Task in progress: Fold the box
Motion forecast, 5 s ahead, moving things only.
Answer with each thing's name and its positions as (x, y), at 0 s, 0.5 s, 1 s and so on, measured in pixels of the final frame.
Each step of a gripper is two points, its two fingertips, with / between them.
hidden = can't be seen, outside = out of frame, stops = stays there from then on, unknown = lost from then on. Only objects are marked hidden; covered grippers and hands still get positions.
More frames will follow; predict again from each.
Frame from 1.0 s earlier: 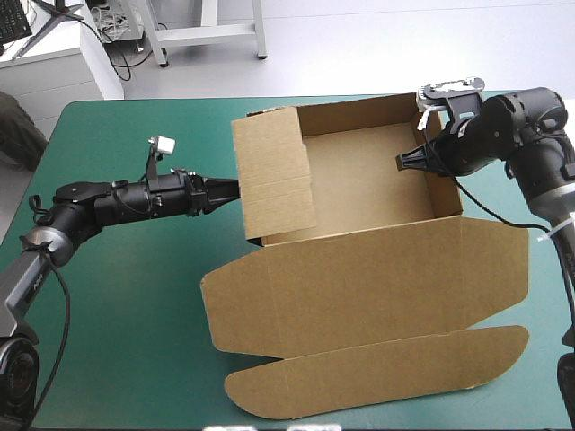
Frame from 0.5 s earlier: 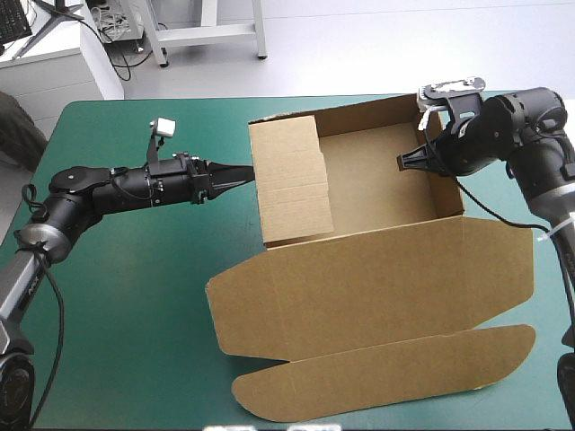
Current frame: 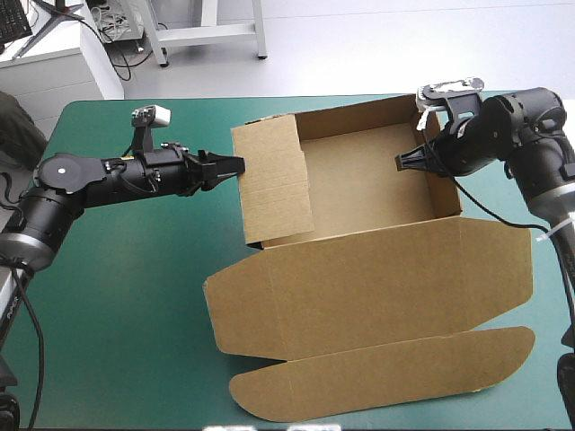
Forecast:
brown cardboard box: (366, 264) (357, 269) (324, 280) (328, 287) (332, 293) (334, 294) stops
left gripper: (243, 163)/(243, 168) (259, 175)/(260, 181) (225, 190)/(229, 195) (232, 194)/(237, 197) (239, 197)/(245, 199) (242, 197)/(249, 199) (251, 198)/(257, 201) (239, 180)/(246, 184) (227, 162)/(235, 166) (139, 113)/(156, 155) (95, 180)/(113, 245)
right gripper: (428, 163)/(435, 163) (410, 171)/(417, 170) (365, 182)/(372, 181) (370, 188)/(377, 187) (376, 194)/(383, 193) (378, 193)/(385, 192) (371, 190)/(378, 189) (375, 175)/(383, 175) (379, 161)/(387, 161) (379, 154)/(401, 155) (371, 169)/(404, 168)

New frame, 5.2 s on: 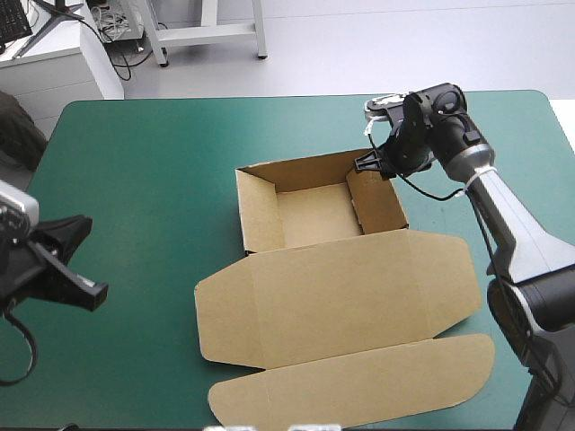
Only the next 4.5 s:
brown cardboard box: (338, 294) (360, 282) (382, 271) (424, 262) (506, 261) stops
left gripper: (89, 219)/(105, 288) (96, 258)/(113, 328) (104, 296)/(121, 368) (110, 326)/(127, 398) (110, 326)/(127, 398) (110, 326)/(127, 398) (109, 326)/(126, 397) (107, 325)/(125, 396) (112, 326)/(130, 396) (118, 328)/(135, 396)
right gripper: (367, 176)/(402, 175) (400, 178)/(425, 178) (433, 180)/(448, 180) (457, 181)/(465, 182) outside outside outside (508, 227)/(535, 161) (485, 318)/(514, 253) (459, 391)/(488, 330)

